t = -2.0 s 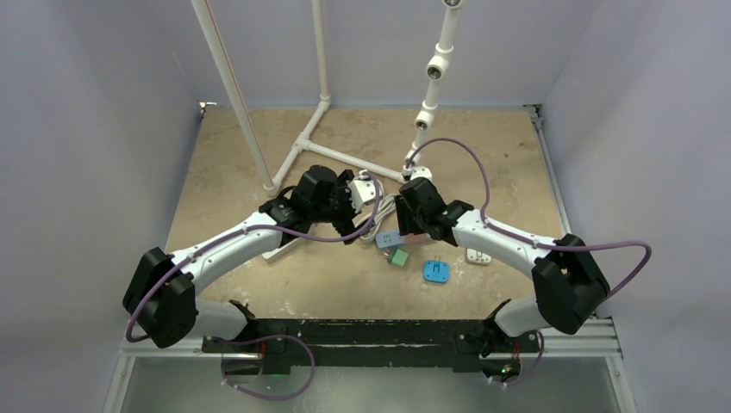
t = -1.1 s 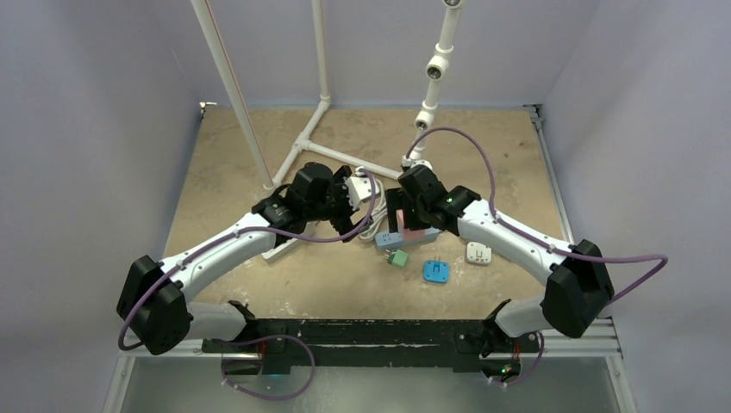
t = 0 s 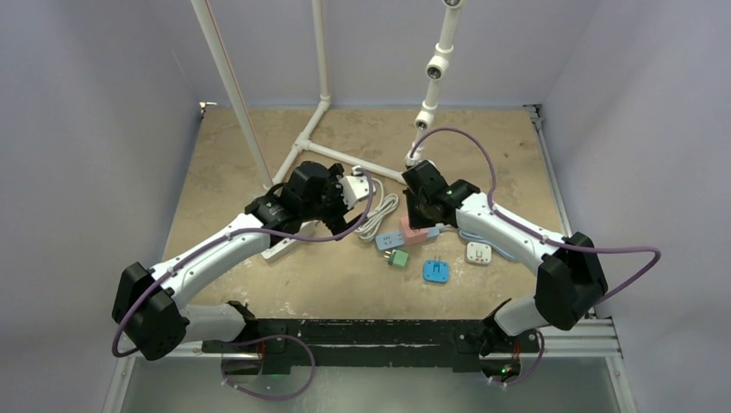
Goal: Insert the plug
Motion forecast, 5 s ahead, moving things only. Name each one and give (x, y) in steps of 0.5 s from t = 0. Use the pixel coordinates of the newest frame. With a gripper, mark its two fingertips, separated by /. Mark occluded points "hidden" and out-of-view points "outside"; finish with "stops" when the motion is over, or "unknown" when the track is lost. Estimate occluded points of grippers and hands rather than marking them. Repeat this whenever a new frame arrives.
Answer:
robot's left gripper: (341, 190)/(358, 222) (314, 180)/(336, 211) (293, 182)/(317, 211) (284, 193)/(307, 220) (285, 190)/(309, 218) (286, 193)/(309, 221) (286, 194)/(309, 222) (289, 197)/(309, 228) (288, 202)/(307, 233) stops
robot's right gripper: (413, 224)/(415, 223) (410, 219)/(445, 223) (429, 248)/(461, 262) (413, 267)/(443, 278) (404, 265)/(431, 273) (391, 261)/(416, 265) (386, 266)/(399, 267) (370, 268)/(383, 265) (370, 269)/(400, 261) (370, 267)/(394, 259) (375, 266)/(389, 260)

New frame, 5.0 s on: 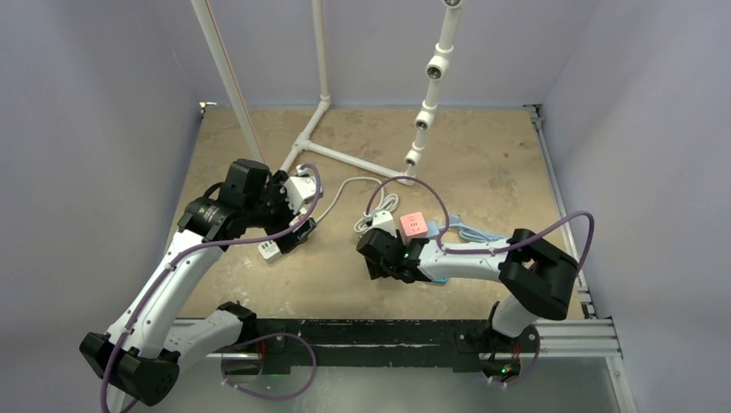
green plug adapter: hidden (349, 241) (313, 225) (297, 232) hidden (323, 221) (325, 220) (327, 217) (327, 209) (316, 202) (309, 198)
robot's left gripper: (288, 206)/(306, 238) (291, 203)/(307, 239) (291, 199)/(297, 243) (299, 218)/(295, 251) (301, 227)/(300, 237) (318, 216)/(320, 227) (333, 220)/(334, 230) (334, 218)/(334, 228) (299, 175)/(317, 223) (302, 177)/(313, 222) (305, 182)/(312, 212)
robot's right gripper: (374, 266)/(391, 260) (349, 248)/(361, 242) (314, 234)/(321, 227) (301, 241)/(305, 234) (296, 238)/(300, 231) (324, 223)/(332, 200) (325, 220)/(329, 201) (330, 221)/(332, 212) (330, 200)/(334, 193) (316, 195)/(321, 191) (306, 192)/(311, 188)

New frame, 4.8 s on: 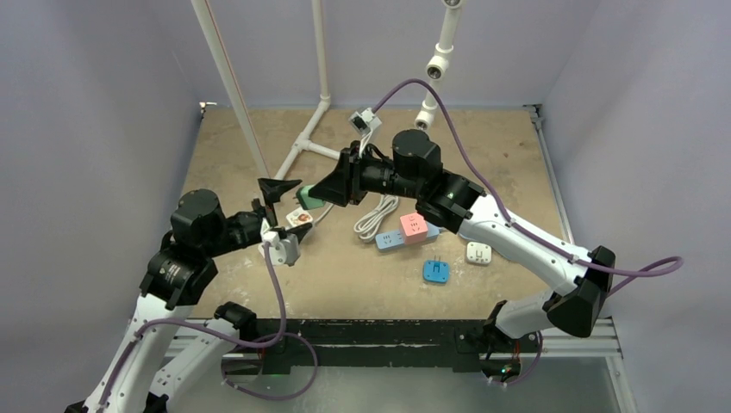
green plug adapter: (310, 197) (307, 199) (306, 199) (305, 199) (328, 193) (352, 186) (364, 184) (368, 184) (367, 183) (368, 195) hidden
white power strip: (287, 240) (287, 240) (287, 240) (287, 240) (287, 240) (287, 240) (287, 240) (293, 247) (299, 275) stops
robot's left gripper: (303, 181)/(312, 222) (307, 188)/(311, 206) (307, 190)/(311, 208) (307, 190)/(311, 208) (299, 177)/(313, 219) (295, 205)/(310, 237) (295, 205)/(312, 232) (311, 226)/(317, 244) (320, 247)/(319, 279) (319, 220)/(322, 256) (302, 208)/(315, 242)
robot's right gripper: (310, 190)/(316, 185) (304, 193)/(311, 188) (302, 196)/(308, 192) (300, 205)/(306, 201) (314, 197)/(320, 192) (353, 182)/(361, 176) (361, 189)/(368, 183) (365, 189)/(372, 183) (366, 186)/(373, 180) (363, 190)/(370, 184) (383, 221)/(390, 215)

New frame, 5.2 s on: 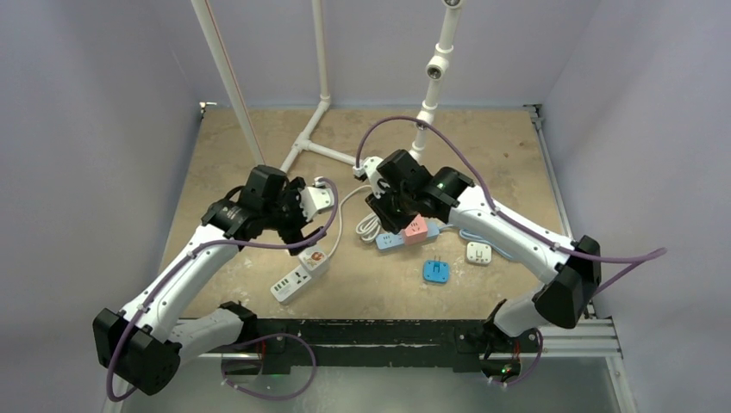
robot's left gripper: (301, 209)/(315, 242) (313, 209)/(331, 234) (299, 191)/(322, 208) (293, 184)/(316, 202) (291, 189)/(314, 209) stops
robot's right gripper: (386, 225)/(392, 218) (390, 226)/(392, 217) (393, 210)/(394, 201) (387, 232)/(385, 223) (391, 237)/(389, 229) stops

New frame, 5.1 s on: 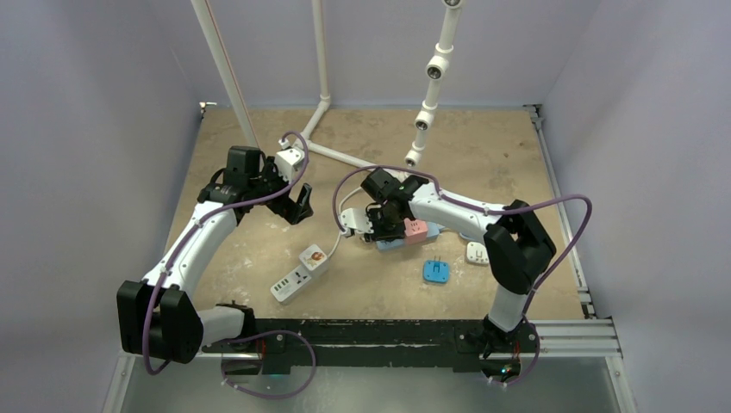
robot's left gripper: (289, 192)/(312, 212) (288, 187)/(311, 208) (287, 182)/(311, 203) (287, 179)/(311, 200) (284, 176)/(309, 198) (281, 161)/(307, 185) (277, 160)/(304, 185) (276, 158)/(303, 184) stops
robot's right gripper: (389, 241)/(387, 232) (389, 241)/(387, 233) (389, 243)/(387, 235) (389, 247)/(386, 230) (382, 228)/(384, 194) (426, 188)/(462, 190) (469, 227)/(499, 246) (464, 229)/(491, 249) (456, 225)/(481, 244) (468, 221)/(497, 238) (462, 237)/(493, 251)

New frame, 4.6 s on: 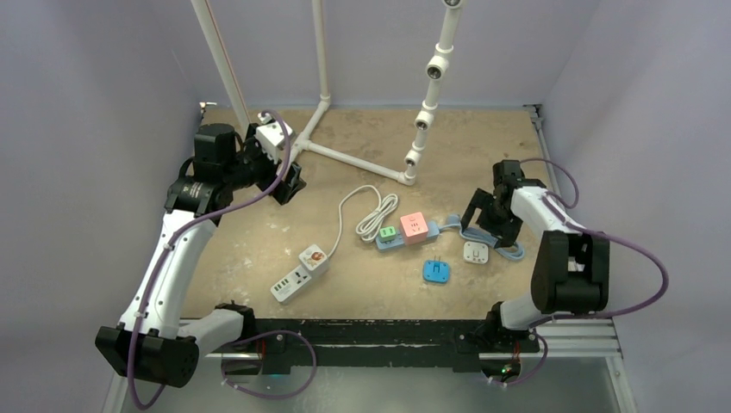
white square plug adapter: (475, 253) (475, 253) (467, 256) (464, 257) (464, 257) (465, 257) (463, 251) (449, 209) (392, 189) (361, 178) (357, 176)
robot's left gripper: (279, 156)/(305, 182) (277, 152)/(304, 180) (275, 147)/(303, 175) (274, 147)/(302, 175) (272, 148)/(300, 177) (272, 151)/(300, 180) (274, 151)/(301, 180) (293, 155)/(316, 182) (342, 168)/(358, 188) (338, 175)/(357, 190) (347, 176)/(349, 177)
robot's right gripper: (465, 230)/(495, 245) (453, 240)/(483, 251) (437, 235)/(466, 249) (446, 244)/(476, 258) (455, 248)/(483, 267) (458, 249)/(479, 266) (455, 242)/(473, 257) (443, 195)/(461, 210) (372, 171)/(393, 184) (348, 162)/(369, 175) (338, 164)/(359, 177)

